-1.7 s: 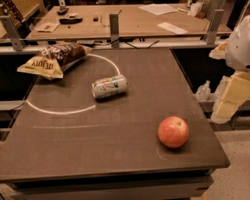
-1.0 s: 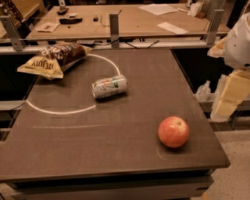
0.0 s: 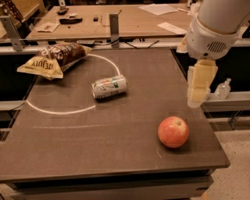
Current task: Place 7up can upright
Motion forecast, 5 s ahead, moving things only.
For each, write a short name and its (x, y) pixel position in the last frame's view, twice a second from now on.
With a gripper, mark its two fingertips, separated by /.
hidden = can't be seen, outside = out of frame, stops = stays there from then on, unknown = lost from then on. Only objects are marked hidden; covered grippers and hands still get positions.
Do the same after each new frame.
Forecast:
robot gripper: (193, 105)/(178, 51) (185, 101)/(173, 47) (178, 97)/(167, 44) (166, 96)/(150, 51) (154, 95)/(134, 57) (147, 102)/(126, 66) (138, 106)/(116, 70) (130, 106)/(108, 70) (125, 104)/(105, 68) (125, 100)/(108, 67) (127, 104)/(111, 71)

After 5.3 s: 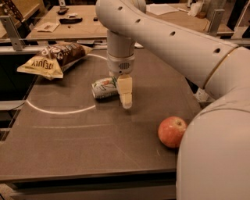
silver 7up can: (109, 87) (109, 87) (108, 89) (111, 84) (114, 78) (118, 71) (122, 61) (129, 59) (133, 57) (134, 58) (134, 59)
robot gripper: (127, 107)/(111, 74) (125, 108)/(112, 78) (120, 103)/(117, 84) (124, 97)/(119, 78) (127, 90)/(122, 72) (130, 83)/(125, 65) (134, 76)/(128, 58) (137, 77)/(131, 59) (134, 78)/(130, 61) (133, 79)/(131, 62) (132, 80)/(131, 63)

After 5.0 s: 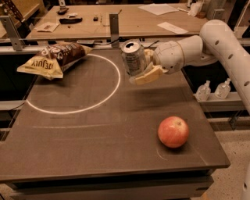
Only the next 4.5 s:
silver 7up can: (134, 59) (137, 67) (140, 74) (143, 79) (144, 81) (144, 84) (145, 86) (145, 87) (145, 89) (146, 90)
robot gripper: (132, 80)/(131, 63) (133, 87)/(133, 70) (136, 93)/(136, 76) (138, 97)/(139, 80) (139, 99)/(139, 82) (140, 102)/(140, 85) (140, 104)/(140, 87) (141, 106)/(140, 84) (148, 112)/(141, 76) (152, 115)/(141, 71)

